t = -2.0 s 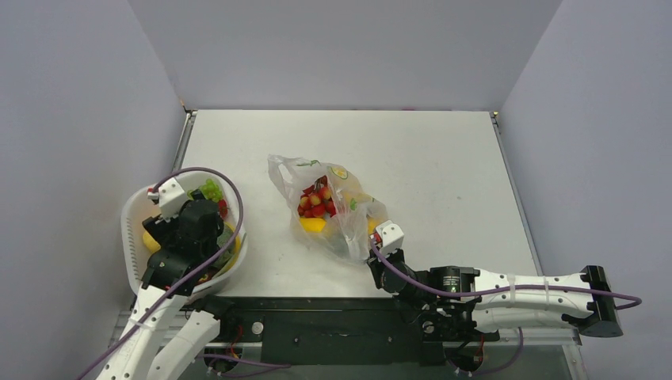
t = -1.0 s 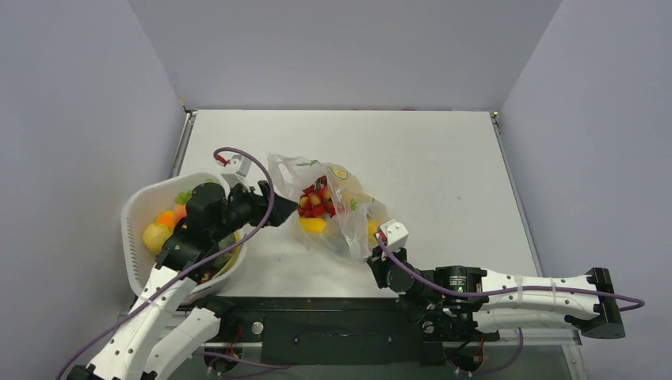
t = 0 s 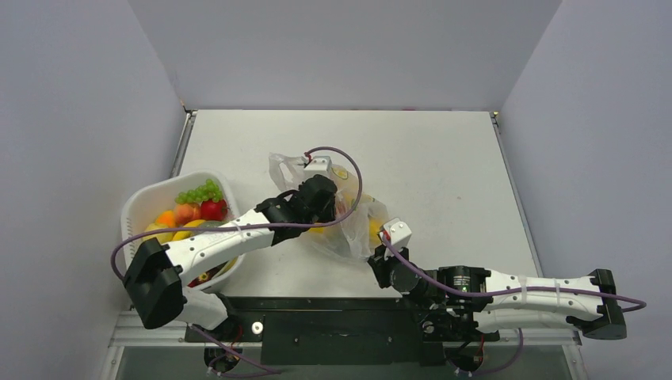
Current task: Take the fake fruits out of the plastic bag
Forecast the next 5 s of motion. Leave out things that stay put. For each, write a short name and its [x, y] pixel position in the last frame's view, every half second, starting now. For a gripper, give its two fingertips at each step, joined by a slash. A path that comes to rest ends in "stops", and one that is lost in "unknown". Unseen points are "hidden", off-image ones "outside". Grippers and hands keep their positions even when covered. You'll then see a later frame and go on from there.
clear printed plastic bag: [332, 207] [340, 209] [343, 213] [346, 217] [350, 218] [352, 219] [353, 218] [352, 215] [349, 218] [344, 218] [342, 219]
long yellow mango: [318, 226] [323, 228] hidden hidden hidden hidden [345, 233] hidden [335, 230] stops
bunch of red lychees: [322, 202] [322, 199] [325, 196] [328, 194] [328, 196] [331, 198] [336, 203] [337, 205] [335, 208] [329, 208] [326, 208]
small yellow-orange fruit: [375, 227] [379, 227] [380, 226] [383, 224] [385, 223] [388, 223] [394, 223] [396, 223] [396, 226] hidden hidden
robot's left gripper: [326, 206]/[333, 207] [339, 224]/[346, 225] [339, 241]/[356, 246] [343, 250]/[365, 261] [355, 249]/[374, 258] [340, 244]/[362, 254] [337, 237]/[361, 248] [339, 235]/[363, 245] [326, 232]/[351, 240] [319, 234]/[345, 240] [320, 234]/[346, 240]
robot's right gripper: [367, 258]/[369, 257] [369, 258]/[371, 257] [369, 258]/[371, 257] [370, 259]/[371, 258] [374, 266]/[376, 265] [380, 274]/[382, 274] [376, 273]/[399, 267] [381, 235]/[413, 232] [383, 203]/[417, 199] [364, 233]/[397, 229] [373, 245]/[408, 243]

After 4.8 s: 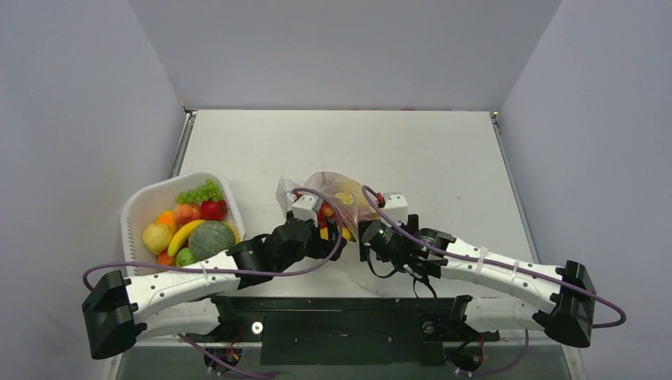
clear printed plastic bag: [340, 218] [346, 219] [356, 229] [357, 230] [357, 231] [355, 231] [348, 235] [340, 239] [332, 240] stops
long yellow mango: [335, 232] [335, 233] [343, 230] hidden hidden hidden hidden [328, 240] [321, 242] [324, 248] [327, 251]
red apple: hidden hidden hidden [366, 217] [366, 218] [364, 219] [359, 222] [356, 225] [353, 227] stops
small yellow-orange fruit: hidden [385, 219] [391, 225] [392, 225] [392, 225] [389, 225] [384, 227] [378, 232] [379, 237] [382, 242] [382, 242]
robot's left gripper: [320, 233]/[345, 240] [325, 238]/[350, 244] [341, 236]/[362, 243] [351, 228]/[363, 234] [336, 233]/[356, 245] [329, 230]/[352, 242] [316, 239]/[344, 251] [309, 237]/[337, 246] [301, 249]/[324, 251] [295, 265]/[318, 265] [300, 255]/[323, 248]
robot's right gripper: [365, 246]/[400, 241] [388, 251]/[396, 251] [389, 264]/[391, 264] [390, 263]/[391, 263] [389, 263]/[390, 263] [383, 264]/[385, 264] [380, 267]/[382, 267] [369, 274]/[372, 273] [355, 286]/[367, 278] [354, 294]/[366, 286] [353, 294]/[366, 285]

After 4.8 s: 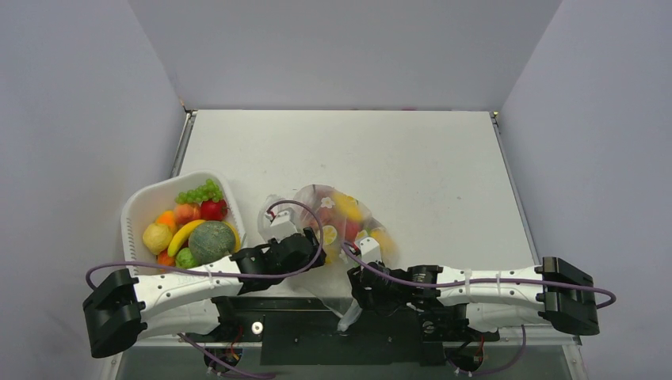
clear printed plastic bag: [329, 242] [327, 243] [326, 244] [327, 241] [331, 233] [335, 229] stops
long yellow mango: [328, 251] [326, 253] [324, 254] [322, 249] [320, 240] [318, 228] [320, 243] [323, 261] [305, 294] stops
robot's left gripper: [302, 258]/[324, 252] [302, 254]/[322, 243] [300, 262]/[314, 244] [302, 260]/[313, 244] [304, 235]/[317, 224] [309, 221]/[320, 213] [314, 241]/[328, 236] [316, 243]/[340, 241] [316, 256]/[339, 258] [326, 236]/[352, 239] [298, 284]/[326, 285]
robot's right gripper: [353, 294]/[366, 286] [353, 293]/[365, 285] [352, 292]/[364, 284] [352, 291]/[364, 283] [360, 275]/[365, 272] [369, 263]/[370, 262] stops

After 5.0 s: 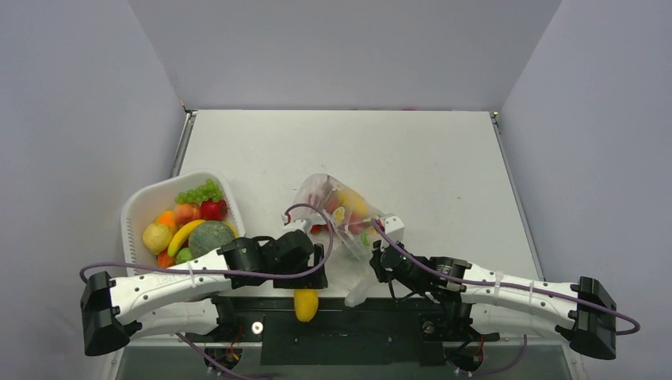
long yellow mango: [306, 298] [309, 299] [298, 287] [263, 256] [228, 225] [208, 212] stops
robot's left gripper: [299, 283]/[326, 284] [295, 298]/[324, 299] [302, 284]/[320, 284] [226, 222]/[245, 214] [196, 205]/[213, 194] [177, 209]/[206, 191] [247, 217]/[267, 209] [312, 261]/[330, 264] [322, 232]/[337, 232] [317, 221]/[327, 220] [318, 218]/[329, 218]

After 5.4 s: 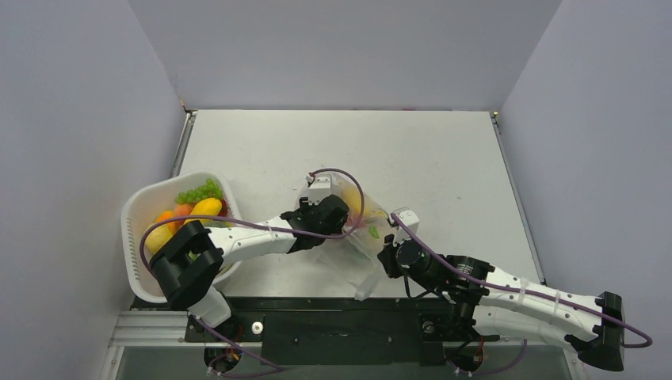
bunch of red lychees: [329, 205] [329, 204] [331, 202] [340, 211] [348, 216] [354, 216] [357, 221] [336, 181] [217, 143] [173, 189] [157, 215]
oval yellow mango: [356, 202] [357, 200] [360, 200] [358, 201] [356, 204] [354, 208] hidden [351, 214] stops
robot's left gripper: [317, 219]/[333, 219] [319, 221]/[336, 220] [325, 212]/[335, 211] [334, 217]/[344, 216] [344, 213]/[353, 214] [360, 215]/[367, 218] [356, 229]/[362, 233] [348, 175]/[355, 182] [227, 133]/[241, 132] [172, 192]/[186, 189] [156, 210]/[169, 204]
robot's right gripper: [379, 255]/[381, 255] [379, 255]/[381, 255] [378, 254]/[380, 254] [380, 251]/[382, 250] [383, 245]/[385, 245] [383, 237]/[385, 236] [385, 229]/[387, 228] [384, 238]/[387, 237] stops

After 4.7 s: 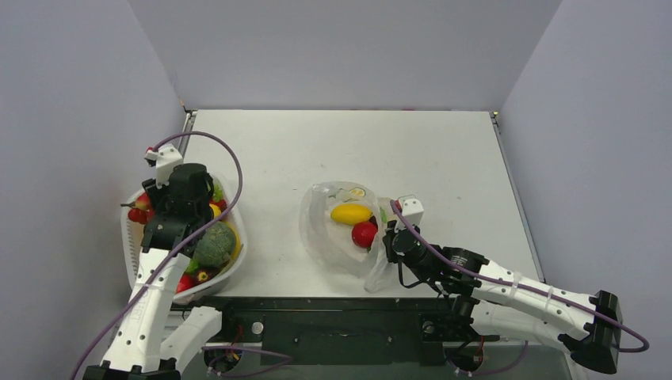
clear printed plastic bag: [349, 232] [348, 230] [345, 224] [343, 215] [339, 222] [339, 225] [341, 223] [343, 221] [337, 211] [329, 210] [327, 218]
bunch of red lychees: [155, 212] [160, 216] [167, 219] stops
oval yellow mango: [351, 214] [350, 213] [349, 210] [344, 201] [340, 199] [342, 200] [348, 200] [354, 200] [350, 194] [341, 192] [336, 195]
red apple: [364, 234] [364, 234] [361, 231] [352, 222] [346, 222] [346, 225] hidden hidden [340, 215] [339, 219] [337, 224]
small yellow-orange fruit: hidden hidden hidden [390, 220] [381, 221] [376, 217] [379, 218] [382, 219] hidden hidden [369, 215]
robot's left gripper: [157, 202]/[170, 197] [154, 214]/[183, 201] [217, 194]/[241, 186] [285, 217]/[303, 218] [314, 233]/[330, 235] [330, 240]/[346, 241] [331, 231]/[349, 233] [333, 219]/[357, 221] [324, 215]/[347, 215] [315, 233]/[335, 233] [321, 229]/[341, 230]
robot's right gripper: [384, 238]/[386, 238] [382, 239]/[385, 239] [376, 223]/[378, 223] [359, 218]/[362, 218] [352, 240]/[354, 239] [367, 253]/[369, 253] [373, 253]/[375, 252] [376, 248]/[377, 247] [368, 231]/[370, 230] [335, 223]/[337, 222] [364, 238]/[365, 237]

